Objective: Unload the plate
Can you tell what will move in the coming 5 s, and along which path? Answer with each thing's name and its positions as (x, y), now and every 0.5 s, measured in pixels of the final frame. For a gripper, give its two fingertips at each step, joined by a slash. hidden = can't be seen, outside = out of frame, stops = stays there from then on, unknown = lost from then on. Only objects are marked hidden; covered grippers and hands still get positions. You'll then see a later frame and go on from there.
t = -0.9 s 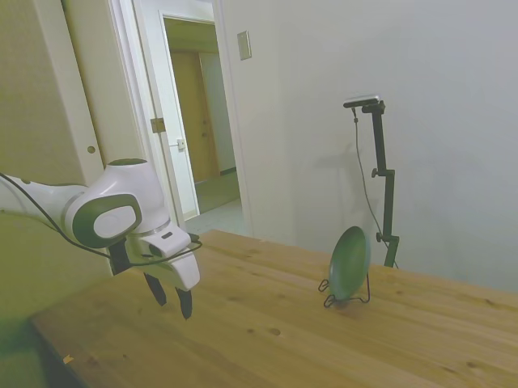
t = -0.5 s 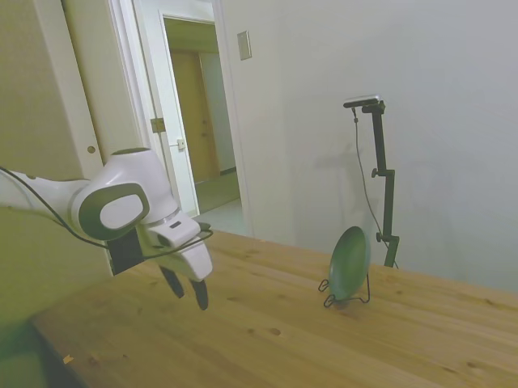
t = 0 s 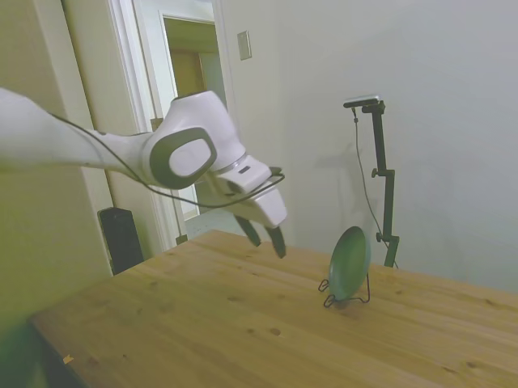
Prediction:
green plate: (350, 264) (350, 264) (350, 264) (350, 264) (350, 264) (350, 264) (350, 264) (349, 264) (328, 244) (273, 227) (224, 255)
gripper: (285, 253)/(263, 242) (320, 240)/(296, 233) (359, 227)/(334, 224) (385, 233)/(358, 235) (388, 250)/(359, 250) (384, 248)/(354, 247) (381, 251)/(360, 250) (375, 251)/(366, 251) (362, 239)/(361, 239) (292, 203)/(292, 203) (248, 250)/(248, 250)

